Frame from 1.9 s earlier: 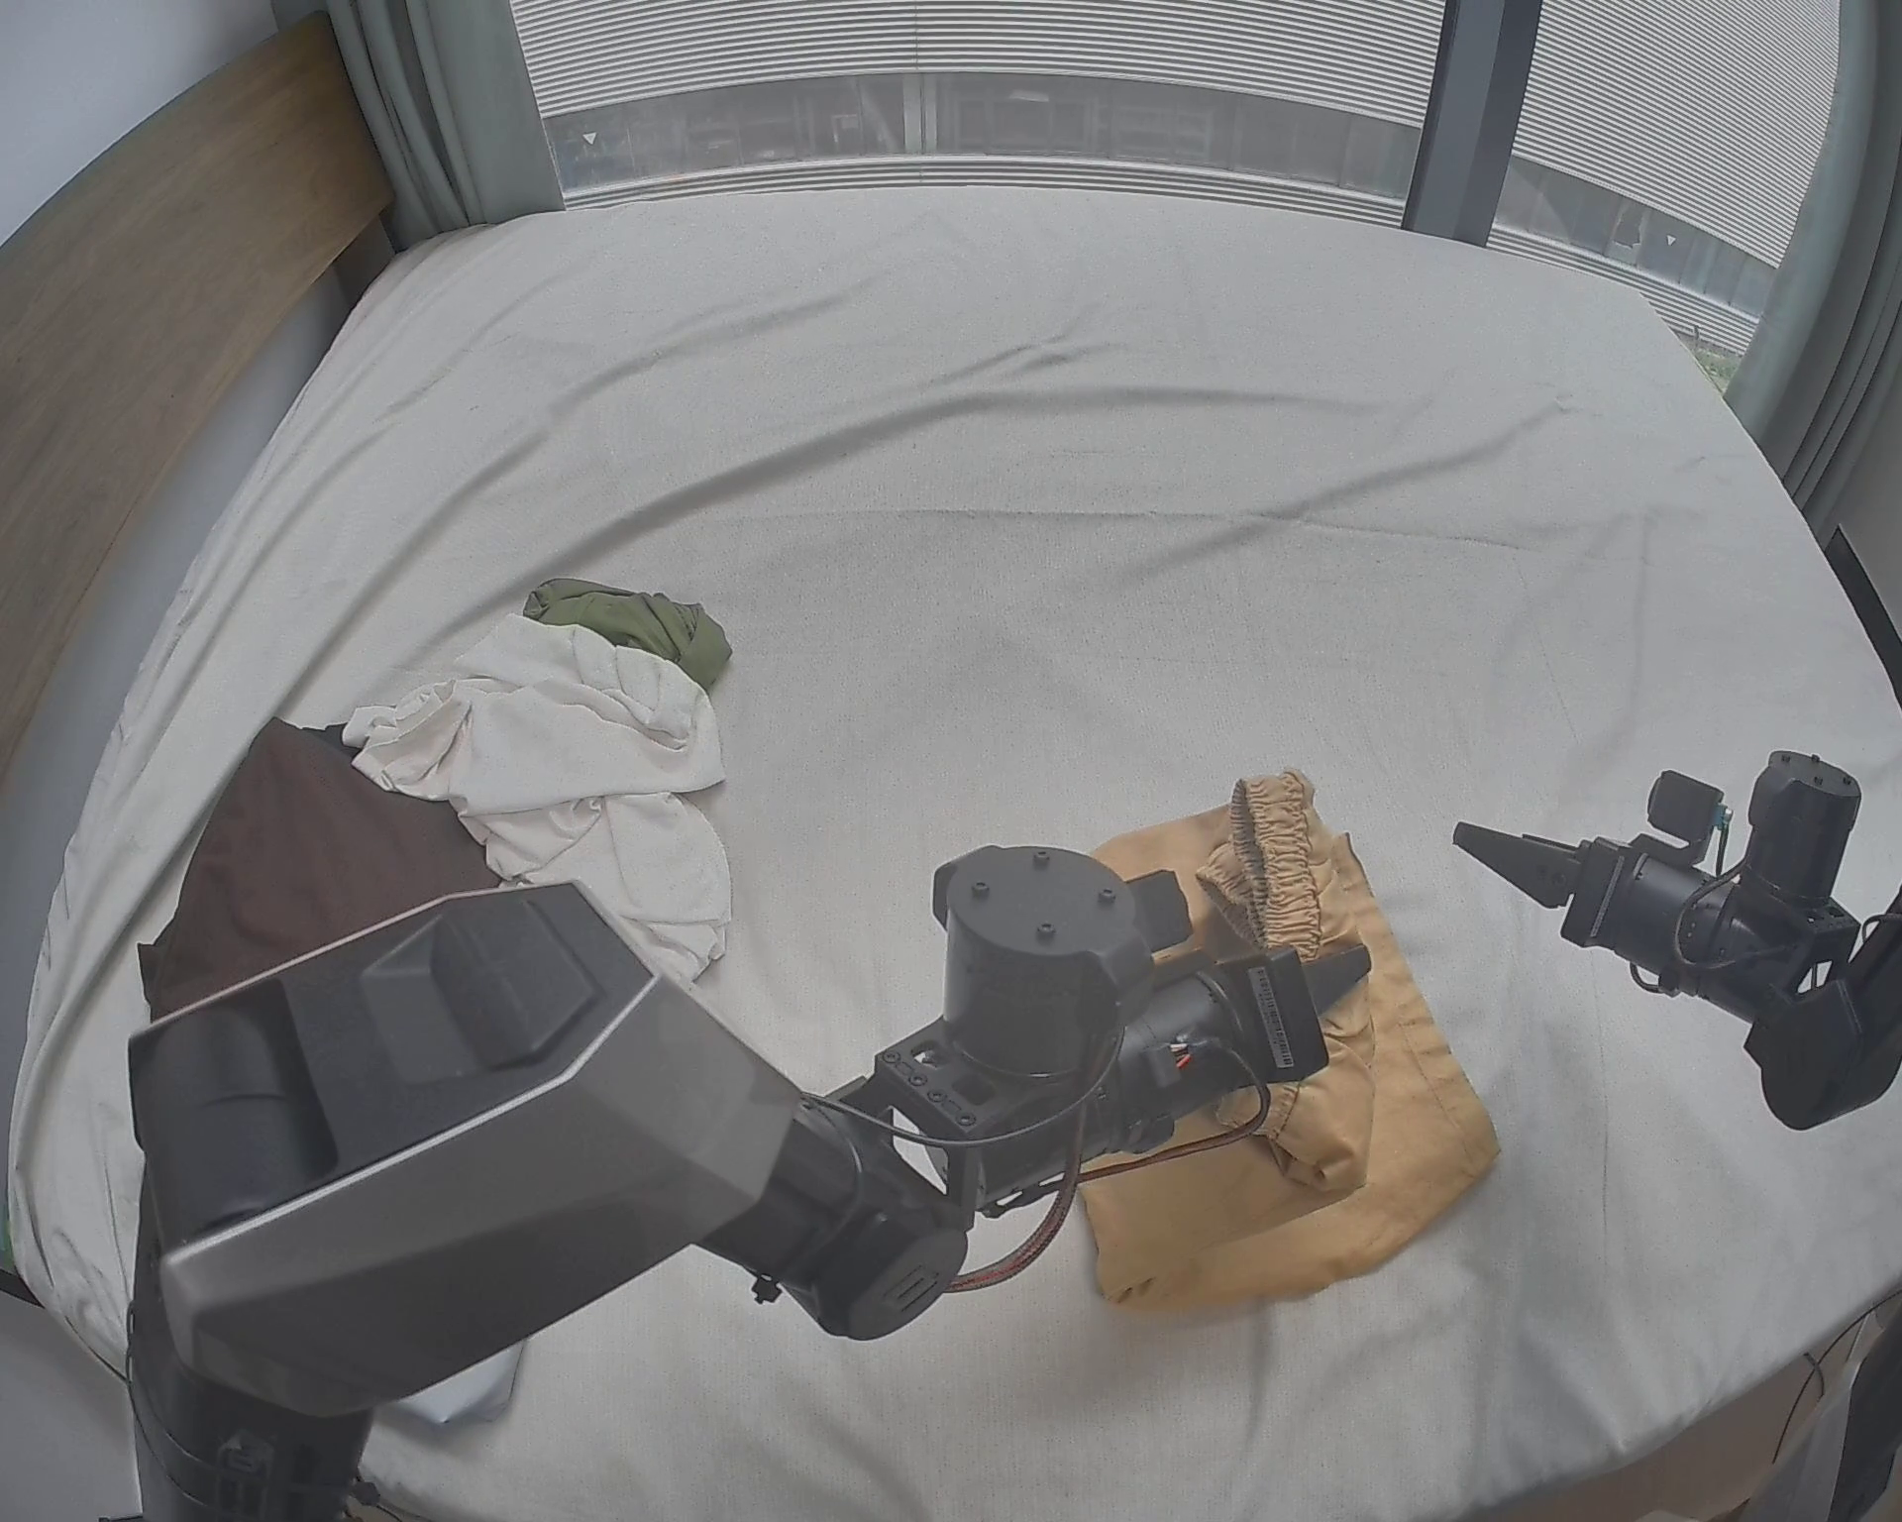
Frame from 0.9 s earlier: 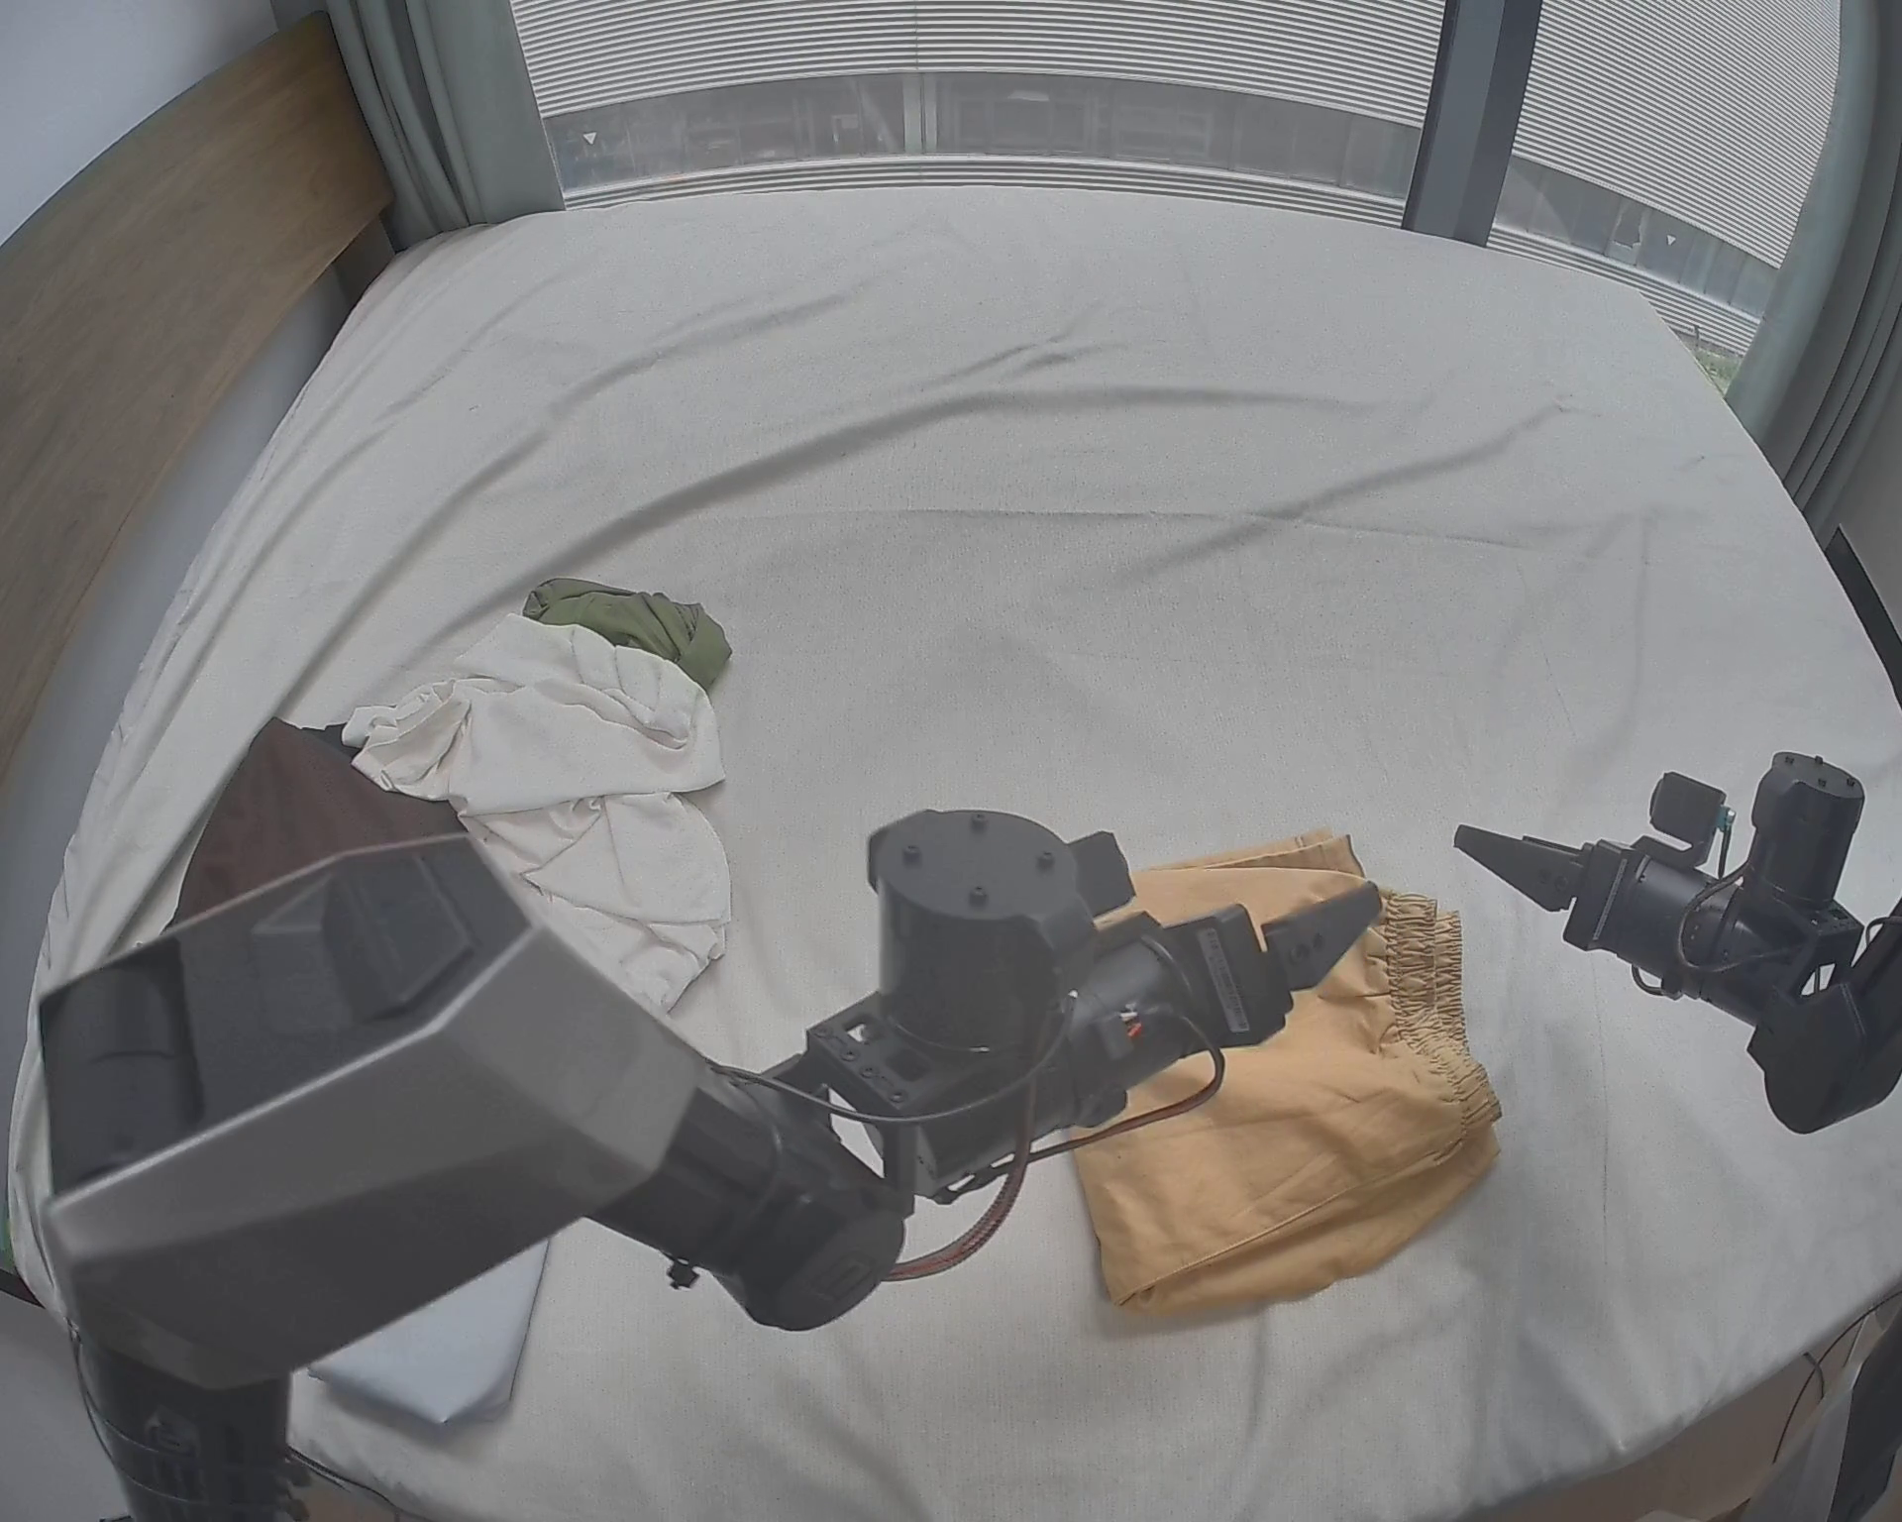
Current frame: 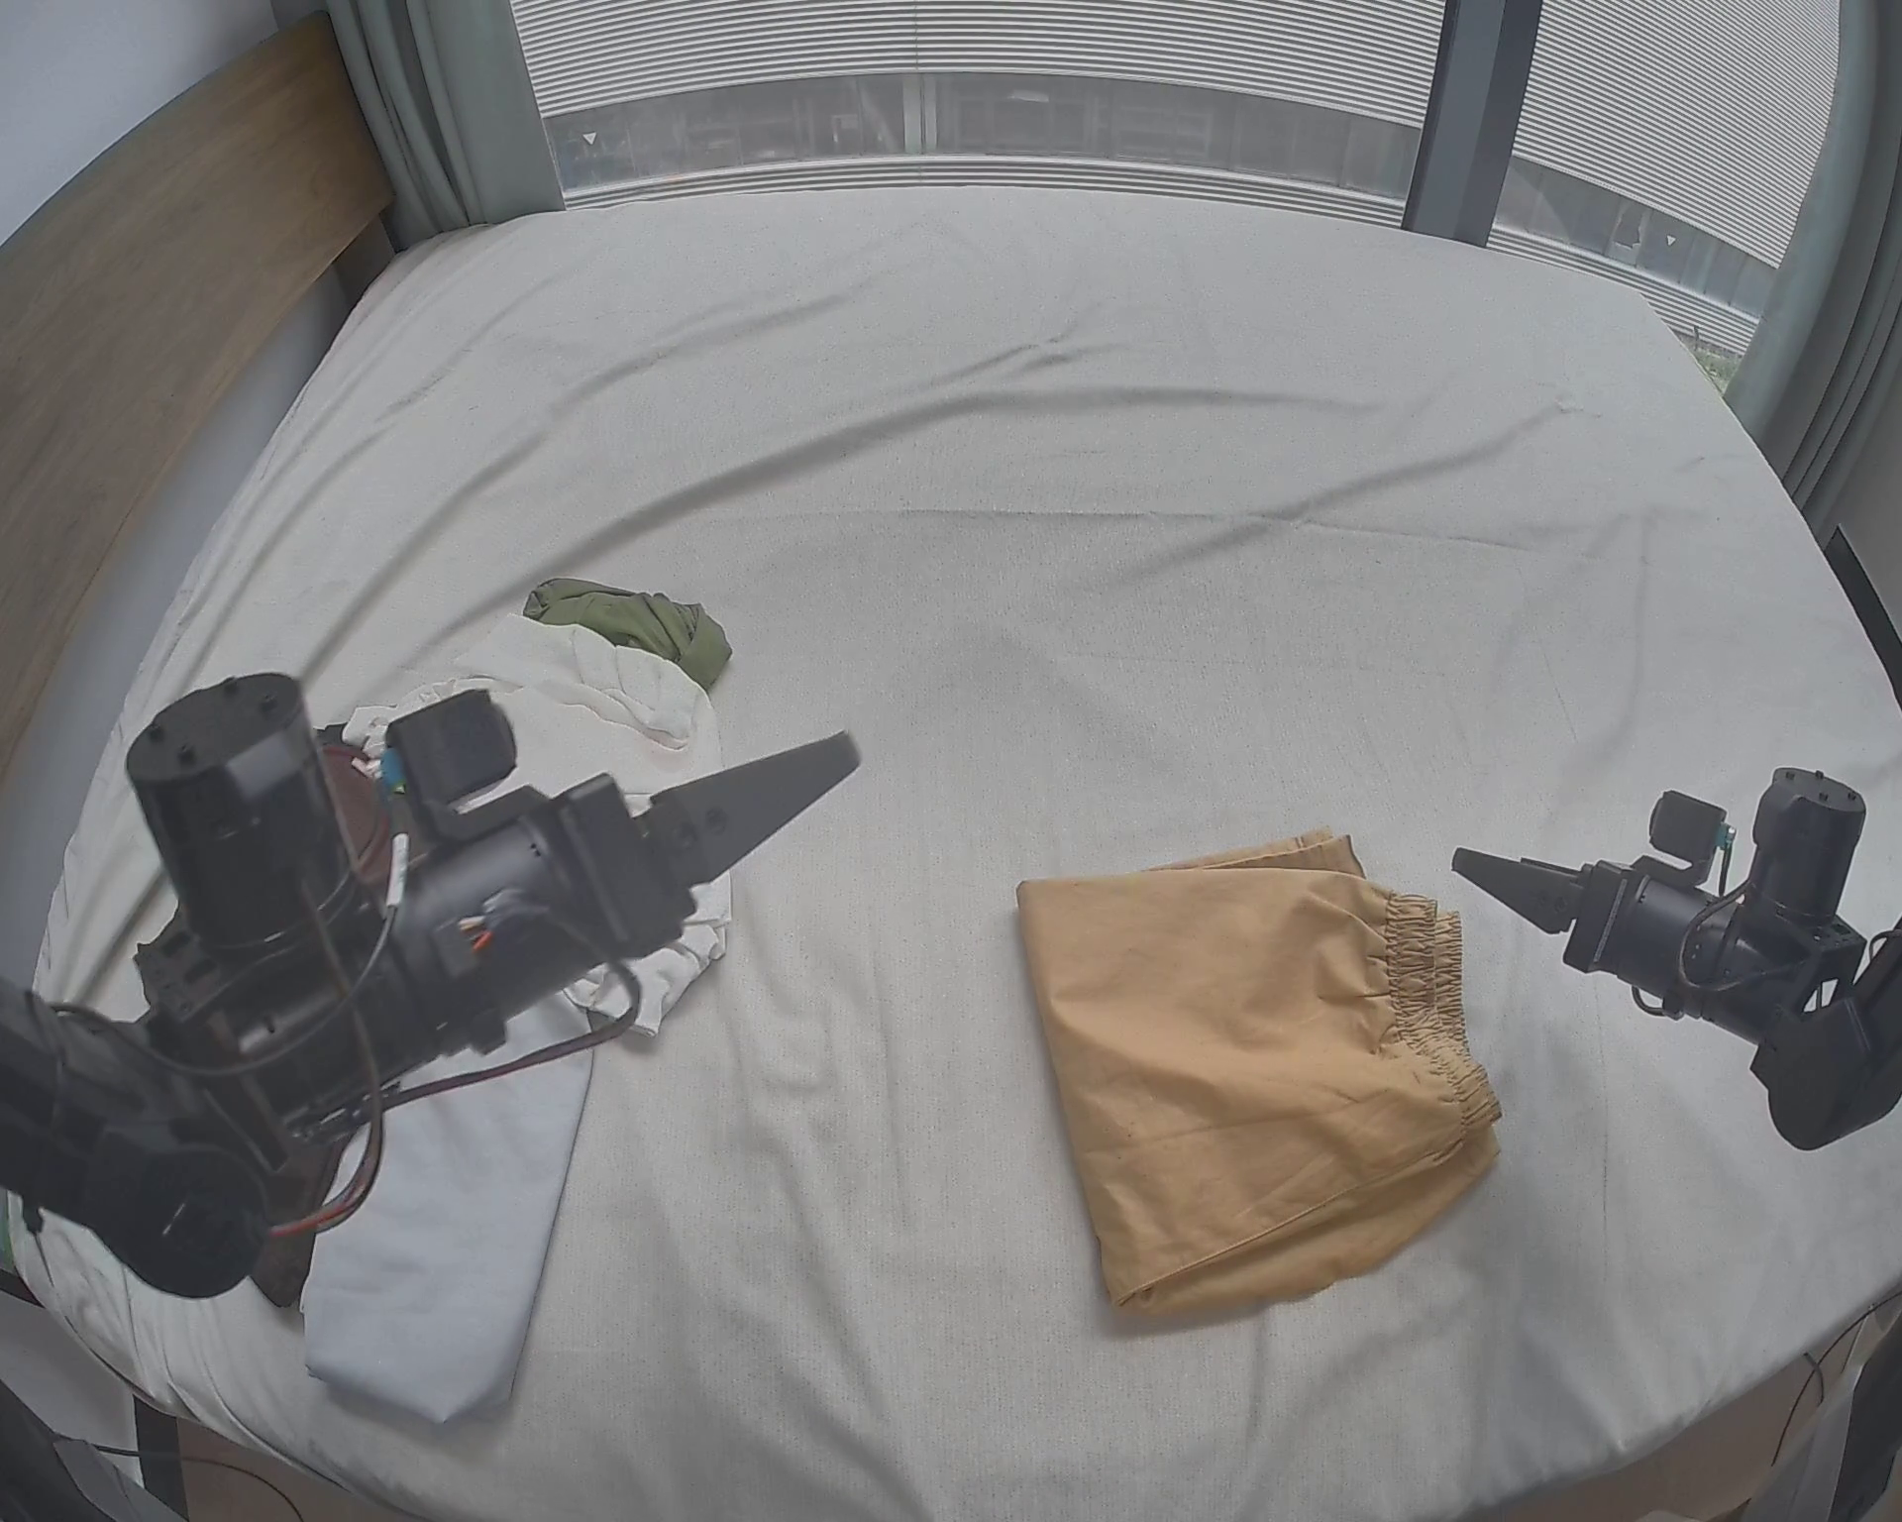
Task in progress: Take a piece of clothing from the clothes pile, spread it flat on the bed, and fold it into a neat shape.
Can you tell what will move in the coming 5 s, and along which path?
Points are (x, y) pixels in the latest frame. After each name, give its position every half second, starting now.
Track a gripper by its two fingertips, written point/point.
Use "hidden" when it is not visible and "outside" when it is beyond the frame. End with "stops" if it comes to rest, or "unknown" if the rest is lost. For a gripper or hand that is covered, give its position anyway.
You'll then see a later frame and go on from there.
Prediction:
tan shorts: (1251, 1070) (1251, 1070) (1251, 1070) (1250, 1070) (1246, 1071) (1239, 1073) (1234, 1031) (1228, 989) (1222, 920) (1214, 799) (1193, 682)
robot's left gripper: (709, 811)/(826, 772) (595, 923)/(711, 951) (613, 1001)/(731, 1040) (614, 1004)/(733, 1044) (613, 1002)/(732, 1043) (610, 998)/(729, 1038) (600, 988)/(717, 1029) (593, 960)/(708, 1004) stops
robot's right gripper: (1461, 854)/(1525, 862) (1471, 1000)/(1539, 1013) (1457, 1062)/(1526, 1076) (1395, 1117)/(1463, 1129) (1352, 1091)/(1416, 1104) (1360, 1122)/(1372, 1124) (1345, 1074)/(1355, 1074) (1334, 992)/(1342, 992) (1318, 815)/(1324, 819) (1300, 654)/(1306, 664) (1263, 533)/(1269, 544)

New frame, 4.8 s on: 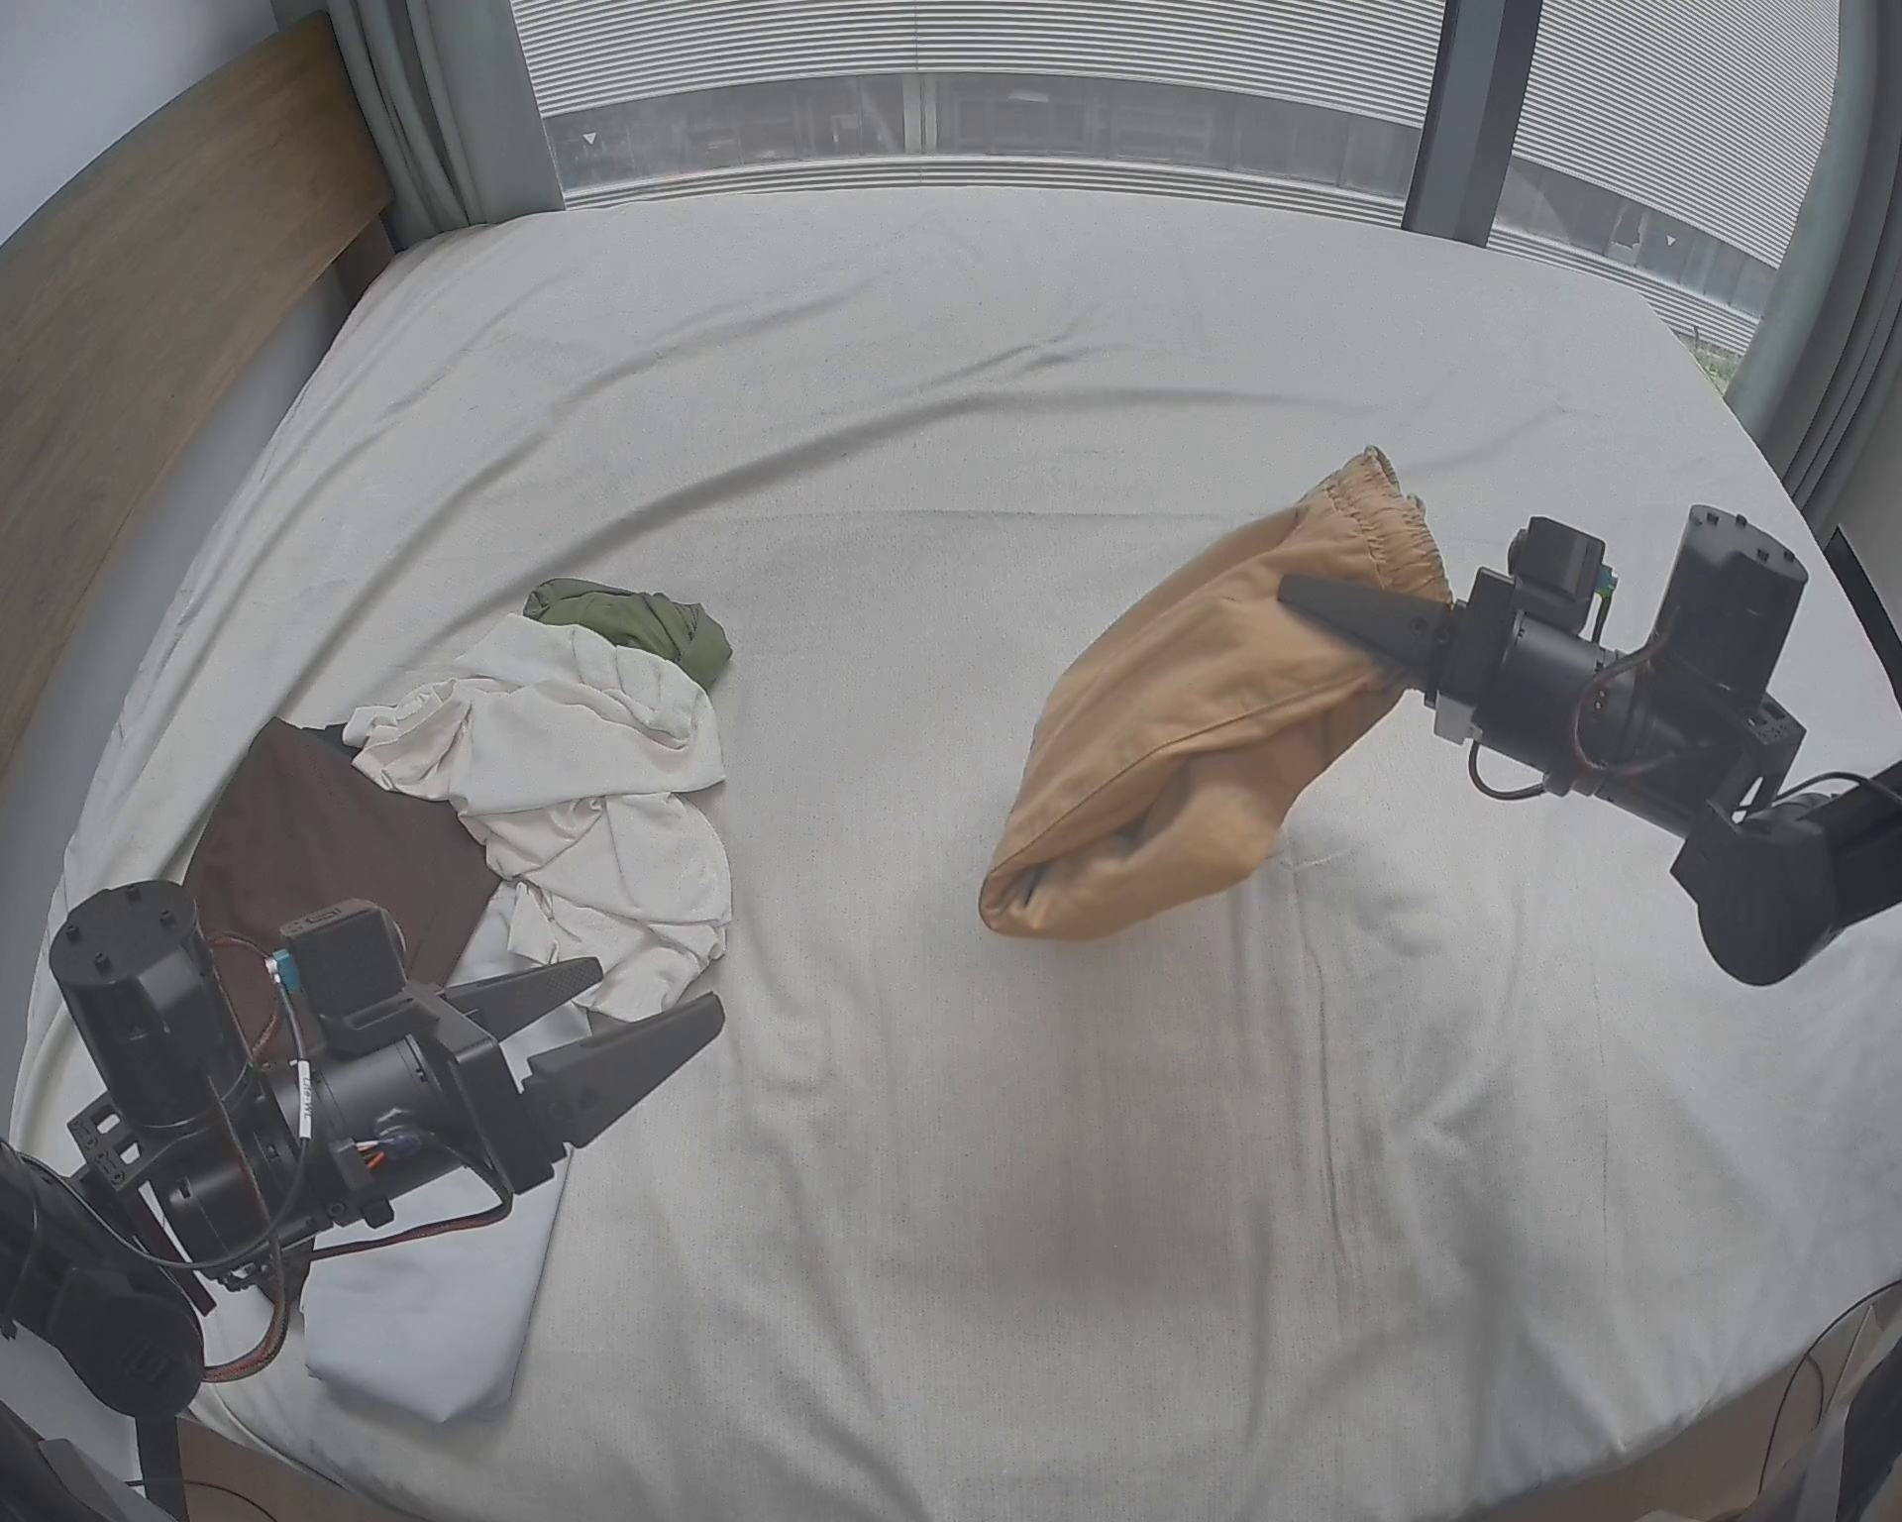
tan shorts: (1207, 714) (1171, 634) (1131, 561) (1099, 572) (1103, 671) (1123, 718) stops
robot's left gripper: (596, 965)/(711, 1009) (597, 967)/(712, 1012) (598, 974)/(713, 1019) (598, 990)/(712, 1036) (596, 995)/(711, 1041) (602, 991)/(715, 1039) (602, 995)/(715, 1043) (605, 956)/(717, 1021) (521, 912)/(600, 1044) (353, 999)/(340, 1250) (210, 1167)/(255, 1352)
robot's right gripper: (1283, 563)/(1289, 575) (1236, 497)/(1243, 510) (1196, 419)/(1203, 432) (1162, 465)/(1171, 476) (1190, 673)/(1199, 682) (1209, 745)/(1227, 759) (1246, 760)/(1304, 801) (1397, 691)/(1446, 733) (1571, 779)/(1564, 774) (1826, 1050)/(1762, 935) (1900, 1308)/(1858, 1133)

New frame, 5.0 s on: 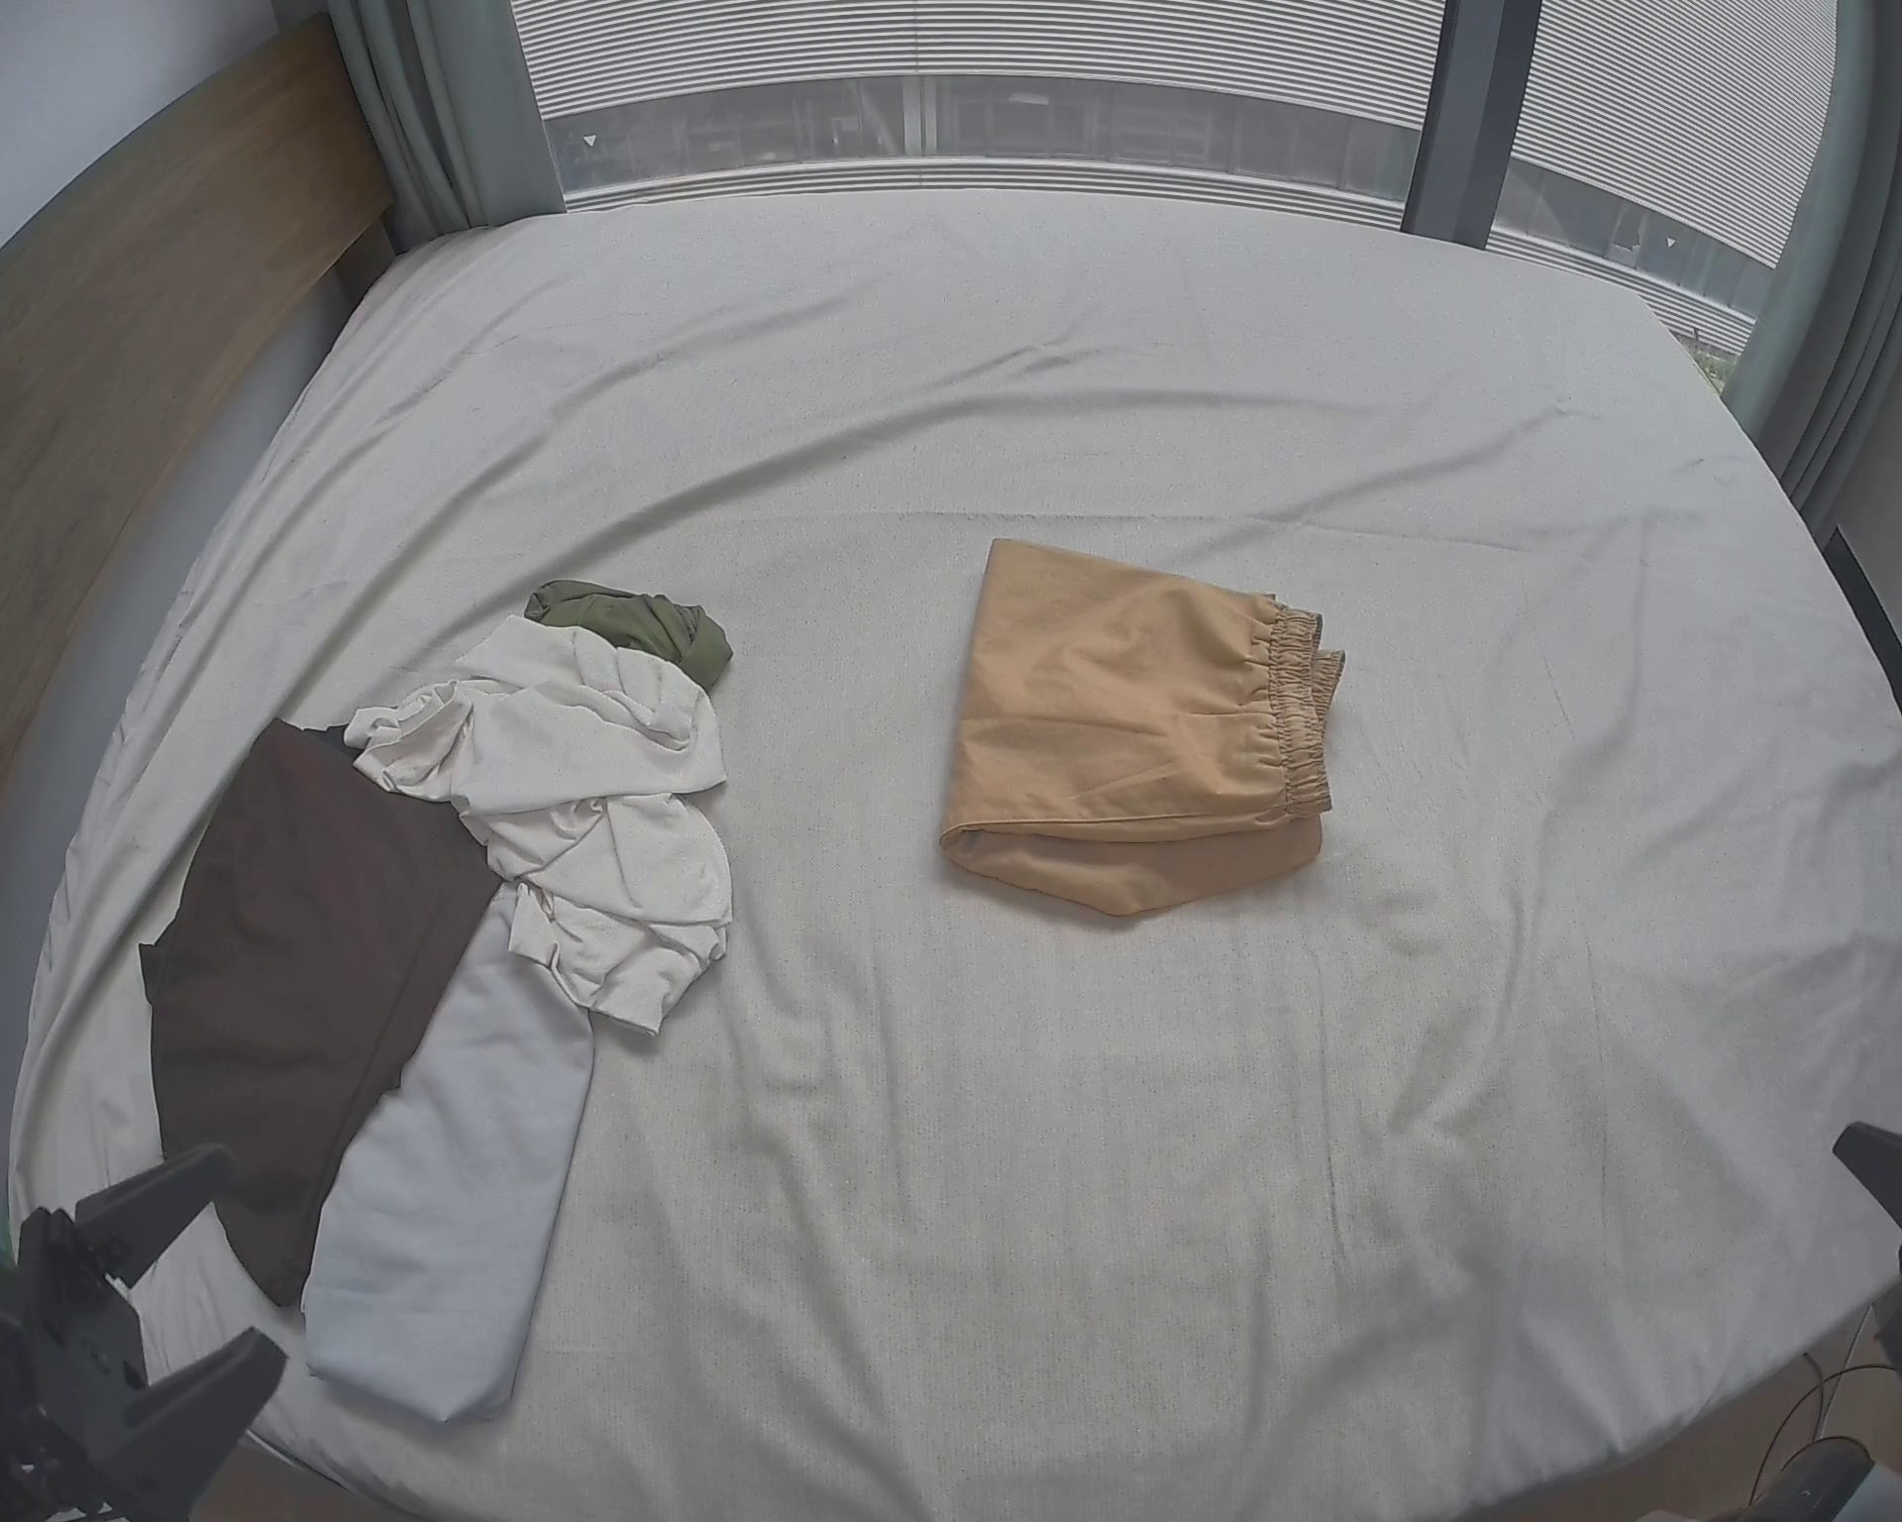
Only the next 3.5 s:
robot's left gripper: (210, 1167)/(255, 1352) (115, 1246)/(199, 1427) (166, 1304)/(297, 1465) (85, 1267)/(213, 1346) (90, 1274)/(226, 1357) stops
robot's right gripper: (1900, 1308)/(1858, 1133) (1864, 1342)/(1884, 1177) (1763, 1366)/(1844, 1213) (1827, 1235)/outside (1825, 1237)/outside (1810, 1252)/outside (1813, 1249)/(1892, 1207) (1828, 1234)/outside

